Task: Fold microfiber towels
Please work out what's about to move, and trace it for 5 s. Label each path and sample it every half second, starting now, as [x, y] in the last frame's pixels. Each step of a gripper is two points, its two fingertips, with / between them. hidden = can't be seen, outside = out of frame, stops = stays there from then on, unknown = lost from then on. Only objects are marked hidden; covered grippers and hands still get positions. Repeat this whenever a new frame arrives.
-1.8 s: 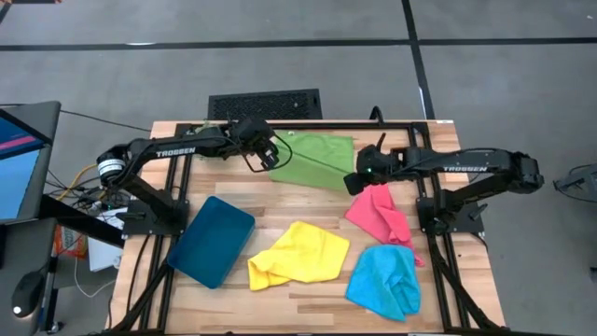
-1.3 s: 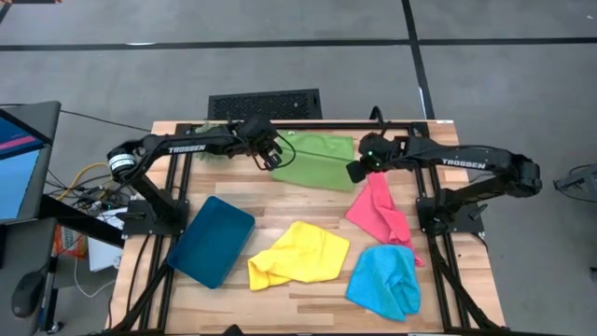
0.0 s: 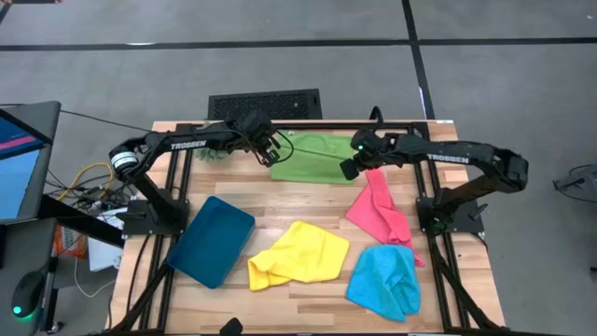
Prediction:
robot's left gripper: [269, 142]/[269, 142] [270, 142]/[270, 142] [269, 148]/[269, 148] [268, 139]/[268, 139] [269, 138]/[269, 138] [270, 143]/[270, 143] [269, 155]/[269, 155] [266, 151]/[266, 151] [268, 146]/[268, 146] [267, 152]/[267, 152] [269, 172]/[269, 172]
robot's right gripper: [355, 162]/[356, 162] [353, 165]/[354, 165] [355, 171]/[356, 171] [355, 170]/[356, 170] [358, 166]/[359, 165] [356, 170]/[357, 170] [356, 184]/[357, 183] [356, 182]/[357, 181] [359, 168]/[360, 168] [357, 184]/[358, 184] [358, 197]/[359, 196]

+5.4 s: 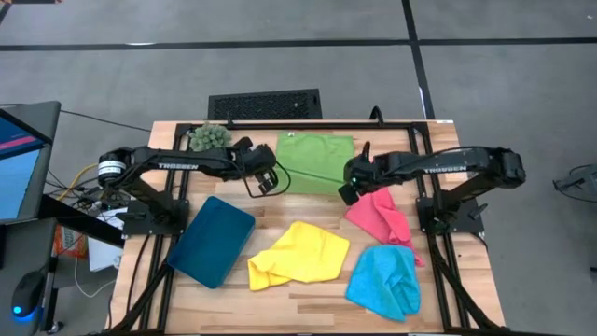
robot's left gripper: [266, 162]/[266, 162] [268, 146]/[268, 146] [269, 138]/[269, 138] [271, 140]/[271, 140] [271, 141]/[271, 141] [269, 140]/[269, 140] [274, 138]/[276, 141] [273, 135]/[279, 142] [288, 142]/[294, 149] [286, 162]/[289, 168] [279, 160]/[281, 165]
robot's right gripper: [357, 185]/[358, 184] [358, 168]/[359, 167] [358, 157]/[359, 156] [360, 150]/[362, 149] [359, 142]/[361, 141] [357, 147]/[359, 146] [350, 145]/[356, 142] [347, 140]/[354, 135] [347, 139]/[352, 133] [341, 141]/[345, 135] [337, 142]/[341, 136]

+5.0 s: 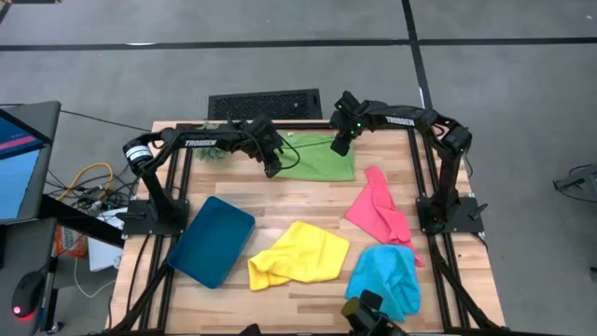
robot's right gripper: [337, 142]/[341, 136] [339, 144]/[341, 139] [340, 142]/[342, 139] [338, 142]/[340, 138] [339, 145]/[341, 140] [337, 140]/[338, 138] [337, 138]/[338, 136] [346, 139]/[347, 137] [348, 137]/[350, 135] [349, 138]/[352, 134] [347, 129]/[352, 124]

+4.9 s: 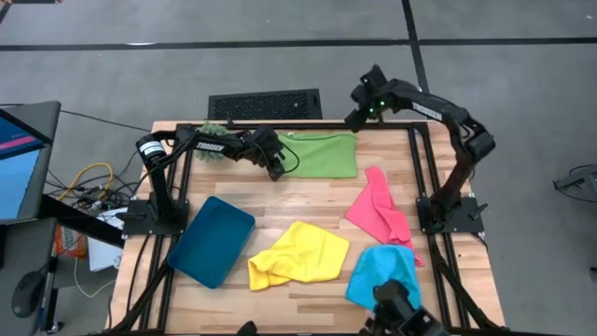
green microfiber towel: [315, 156] [315, 156] [315, 156] [315, 156] [315, 156] [315, 156] [315, 157] [314, 158] [313, 159] [315, 163] [316, 170]
robot's left gripper: [278, 165]/[280, 167] [284, 150]/[286, 153] [287, 127]/[288, 129] [291, 133]/[292, 137] [290, 134]/[291, 139] [289, 139]/[290, 143] [288, 138]/[289, 142] [288, 137]/[289, 140] [288, 121]/[289, 121] [287, 159]/[287, 159] [280, 168]/[280, 168]
robot's right gripper: [350, 122]/[355, 116] [330, 168]/[334, 163] [336, 175]/[340, 171] [336, 172]/[340, 168] [336, 172]/[340, 168] [336, 172]/[340, 168] [338, 176]/[342, 172] [337, 184]/[340, 180] [337, 184]/[340, 180] [335, 188]/[339, 184] [334, 197]/[337, 193]

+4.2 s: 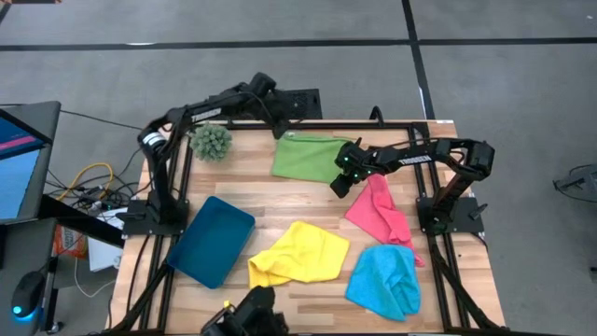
green microfiber towel: [313, 159] [315, 166] [317, 173] [319, 180] stops
robot's left gripper: [294, 128]/[294, 128] [286, 163]/[286, 163] [280, 172]/[280, 172] [288, 191]/[288, 191] [290, 180]/[290, 180] [284, 188]/[284, 188] stops
robot's right gripper: [337, 184]/[340, 180] [334, 192]/[338, 188] [335, 200]/[339, 196] [343, 210]/[345, 204] [328, 174]/[331, 169] [307, 168]/[310, 163] [311, 160]/[315, 155] [304, 161]/[307, 156] [312, 156]/[315, 151] [303, 165]/[306, 160] [311, 157]/[314, 155]

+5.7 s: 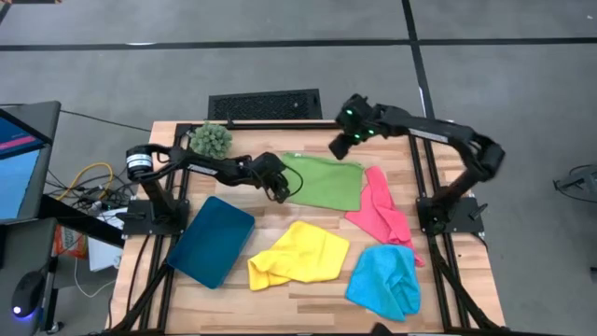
robot's left gripper: [287, 182]/[288, 184] [298, 168]/[302, 173] [292, 167]/[295, 169] [294, 170]/[297, 171] [298, 167]/[301, 168] [300, 157]/[302, 159] [292, 172]/[294, 176] [292, 174]/[295, 176] [288, 164]/[292, 166] [285, 161]/[292, 164] [285, 159]/[292, 162]
robot's right gripper: [336, 144]/[338, 141] [347, 165]/[350, 163] [348, 171]/[351, 169] [344, 169]/[346, 166] [350, 202]/[352, 199] [349, 191]/[350, 187] [353, 182]/[354, 178] [349, 182]/[350, 179] [348, 188]/[348, 185] [347, 185]/[348, 181] [347, 182]/[348, 178]

